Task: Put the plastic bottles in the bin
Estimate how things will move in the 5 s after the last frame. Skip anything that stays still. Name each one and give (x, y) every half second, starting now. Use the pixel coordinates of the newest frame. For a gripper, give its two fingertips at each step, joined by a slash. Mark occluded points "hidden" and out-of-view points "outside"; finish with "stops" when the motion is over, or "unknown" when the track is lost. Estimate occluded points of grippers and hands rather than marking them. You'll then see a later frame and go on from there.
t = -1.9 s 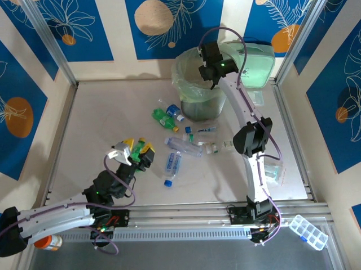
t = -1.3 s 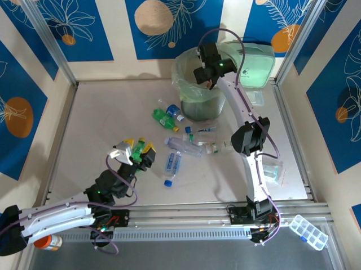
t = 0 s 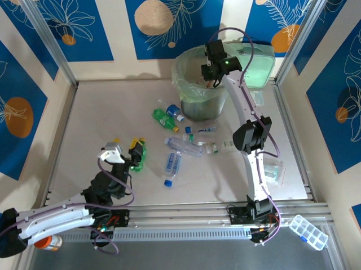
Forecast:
green bottle with yellow cap: (138, 155) (138, 155) (138, 155) (138, 155) (138, 155) (140, 153) (146, 148) (156, 143) (166, 137) (179, 123) (195, 95)
robot's left gripper: (119, 139)/(135, 138) (115, 135)/(134, 131) (118, 140)/(138, 136) (124, 149)/(143, 144) (129, 158)/(146, 155) (132, 163)/(144, 162) (146, 151)/(156, 151) (168, 143)/(175, 147) (174, 143)/(179, 148) (173, 141)/(178, 147) (135, 135)/(145, 141)
robot's right gripper: (209, 74)/(213, 73) (187, 93)/(201, 87) (175, 143)/(187, 136) (173, 140)/(185, 135) (172, 140)/(184, 135) (174, 140)/(186, 136) (184, 133)/(197, 131) (187, 131)/(198, 128) (171, 138)/(181, 136) (169, 137)/(175, 135) (180, 124)/(188, 121)

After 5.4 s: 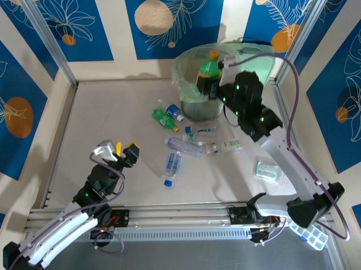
green bottle with yellow cap: (208, 73) (214, 72) (221, 71) hidden hidden hidden (222, 83) stops
clear water bottle with blue cap: (173, 168) (173, 168) (173, 168) (173, 168) (173, 168) (173, 168) (173, 168) (171, 168) (165, 164) (157, 157) (158, 155)
robot's left gripper: (121, 143)/(134, 141) (121, 144)/(135, 142) (123, 145)/(137, 143) (123, 146)/(138, 143) (126, 145)/(141, 142) (146, 144)/(163, 145) (164, 148)/(183, 152) (164, 154)/(180, 159) (166, 152)/(176, 155) (150, 143)/(158, 146) (154, 138)/(158, 142)
robot's right gripper: (201, 76)/(212, 74) (217, 60)/(228, 59) (212, 65)/(222, 63) (209, 75)/(227, 71) (207, 60)/(225, 57) (195, 105)/(212, 102) (212, 126)/(228, 127) (218, 122)/(232, 125) (214, 122)/(228, 125) (185, 131)/(196, 129) (164, 153)/(167, 146)

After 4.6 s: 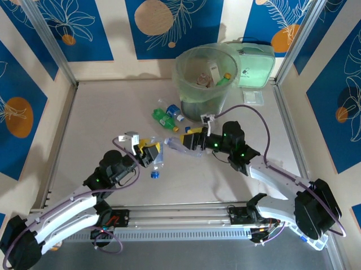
clear water bottle with blue cap: (157, 156) (158, 155) (158, 155) (160, 152) (171, 133) (193, 91) (215, 49) (215, 65) (209, 75) (203, 80) (203, 81)
robot's left gripper: (150, 140)/(157, 143) (154, 138)/(158, 141) (153, 138)/(157, 141) (144, 134)/(152, 144) (120, 139)/(134, 138) (126, 148)/(141, 143) stops
robot's right gripper: (181, 136)/(189, 131) (161, 156)/(164, 149) (158, 156)/(157, 153) (158, 154)/(159, 151) (170, 140)/(175, 137) (208, 79)/(216, 77) (214, 52)/(221, 52) (213, 72)/(221, 72) (208, 75)/(223, 75) (213, 68)/(223, 67) (205, 77)/(213, 76)

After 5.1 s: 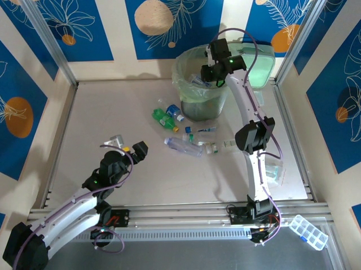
clear unlabelled bottle: (184, 147) (184, 147) (184, 147) (184, 147) (184, 147) (184, 146) (183, 138) (184, 119) (184, 99) (191, 81) (203, 65)
robot's left gripper: (128, 148)/(143, 142) (124, 147)/(140, 141) (121, 152)/(137, 143) (114, 151)/(129, 141) (115, 151)/(131, 141) (118, 152)/(133, 143) (118, 151)/(134, 143) (116, 149)/(131, 141) (116, 148)/(131, 140) (119, 148)/(134, 140) (120, 148)/(135, 141)
robot's right gripper: (205, 77)/(212, 76) (204, 63)/(215, 61) (175, 110)/(186, 101) (178, 151)/(187, 137) (180, 154)/(188, 141) (182, 152)/(188, 140) (182, 152)/(186, 145) (177, 147)/(181, 141) (174, 121)/(180, 114) (204, 58)/(213, 54) (206, 63)/(213, 58)

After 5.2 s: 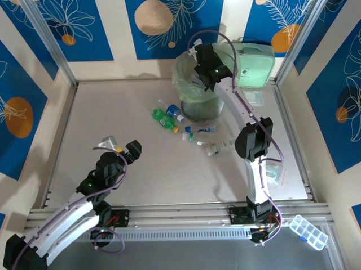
clear unlabelled bottle: (208, 59) (208, 60) (208, 61) (208, 62) (204, 65) (199, 69) stops
green bottle with yellow cap: (165, 120) (165, 120) (165, 120) (165, 120) (165, 120) (165, 120) (165, 120) (165, 120) (165, 120) (164, 120) (158, 123)
robot's left gripper: (120, 148)/(136, 141) (120, 148)/(135, 140) (119, 147)/(135, 140) (119, 147)/(135, 140) (120, 148)/(135, 141) (122, 147)/(137, 140) (125, 150)/(140, 141) (145, 139)/(159, 126) (155, 130)/(168, 119) (157, 127)/(167, 118) (156, 128)/(163, 120)
robot's right gripper: (208, 64)/(215, 59) (206, 68)/(217, 57) (203, 69)/(216, 57) (210, 67)/(227, 56) (202, 68)/(221, 57) (203, 65)/(221, 58) (204, 103)/(213, 102) (202, 138)/(210, 139) (209, 133)/(217, 133) stops

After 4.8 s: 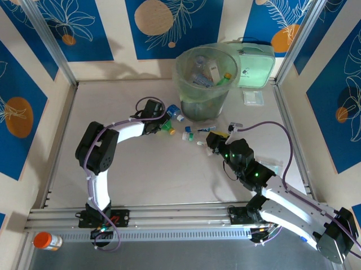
green bottle with yellow cap: (162, 121) (152, 127) (163, 138) (174, 147) (180, 148) (183, 151) (196, 136) (220, 66) (202, 64) (189, 64) (186, 65)
robot's left gripper: (158, 125)/(165, 118) (147, 130)/(155, 124) (157, 143)/(165, 145) (170, 146)/(176, 151) (178, 149)/(183, 155) (179, 149)/(186, 158) (153, 137)/(166, 147) (141, 139)/(156, 143) stops
robot's right gripper: (211, 132)/(218, 133) (207, 133)/(216, 134) (189, 141)/(199, 137) (182, 146)/(195, 136) (179, 145)/(188, 139) (181, 143)/(187, 140) (194, 129)/(203, 125) (221, 55)/(232, 56) (198, 42)/(207, 45) (185, 56)/(196, 58) (185, 56)/(201, 58)

